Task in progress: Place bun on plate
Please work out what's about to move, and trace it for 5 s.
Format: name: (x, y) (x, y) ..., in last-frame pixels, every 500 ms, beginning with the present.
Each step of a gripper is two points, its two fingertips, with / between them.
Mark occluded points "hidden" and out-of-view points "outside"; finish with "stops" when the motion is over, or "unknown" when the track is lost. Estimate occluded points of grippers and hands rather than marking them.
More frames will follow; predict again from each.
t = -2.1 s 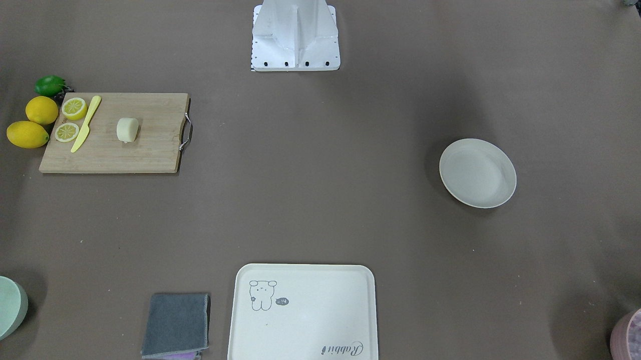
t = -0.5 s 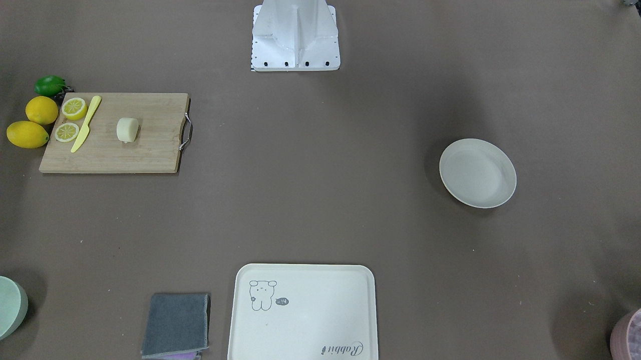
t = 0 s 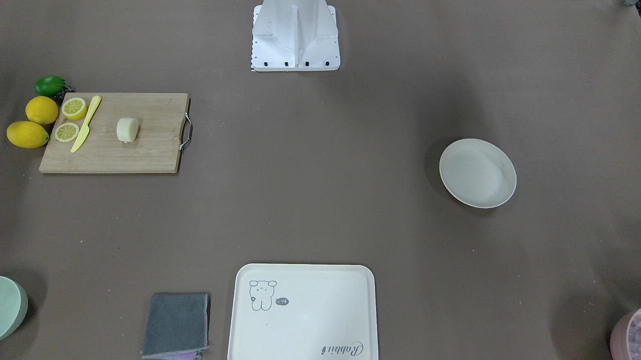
robot's left gripper: outside outside outside outside outside outside outside (579, 164)/(545, 161) (531, 170)/(499, 165) (529, 174)/(499, 169) (526, 175)/(497, 170)

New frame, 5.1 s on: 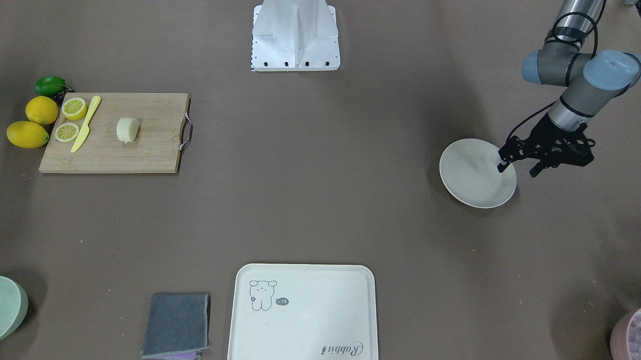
round white plate: (478, 173) (473, 169) (468, 166) (452, 165) (420, 165) (363, 161) (307, 156) (289, 155) stops
robot's left gripper: (525, 174)/(496, 169) (515, 174)/(492, 169) (501, 172)/(499, 172) (496, 164)/(495, 164) (455, 167)/(454, 167) (355, 153)/(354, 153) (327, 147)/(326, 147) (341, 155)/(323, 155) (375, 169)/(342, 169) (393, 177)/(359, 175) (396, 178)/(362, 177)
robot's right gripper: outside outside outside outside outside outside outside (58, 160)/(14, 166) (120, 149)/(80, 152) (129, 138)/(92, 139) (145, 131)/(111, 130)

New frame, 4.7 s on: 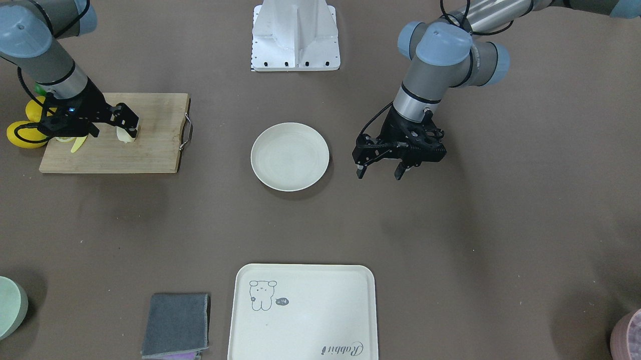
small pale bun: (127, 130) (128, 130) (133, 130) (184, 127) (235, 125) (266, 135) (286, 153) (290, 152) stops
robot's left gripper: (394, 178)/(360, 176) (397, 179)/(363, 177) (401, 181)/(366, 179) (412, 183)/(377, 181) (433, 188)/(397, 186) (445, 189)/(409, 188) (447, 191)/(412, 190) (450, 192)/(414, 191) (452, 193)/(416, 193) (453, 195)/(417, 195) (462, 203)/(425, 203)
robot's right gripper: (134, 135)/(98, 135) (146, 131)/(113, 129) (139, 131)/(126, 130) (157, 126)/(152, 126) (234, 118)/(229, 119) (278, 137)/(274, 138) (287, 152)/(283, 152) (296, 147)/(276, 148) (302, 148)/(267, 149) (293, 153)/(257, 153) (257, 140)/(218, 139)

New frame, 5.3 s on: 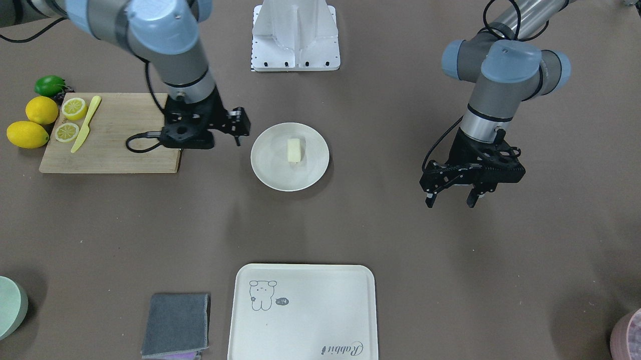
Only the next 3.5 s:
robot's left gripper: (488, 212)/(448, 211) (546, 214)/(504, 212) outside/(624, 189) outside outside outside stops
robot's right gripper: (181, 154)/(138, 153) (44, 165)/outside outside outside outside outside outside outside

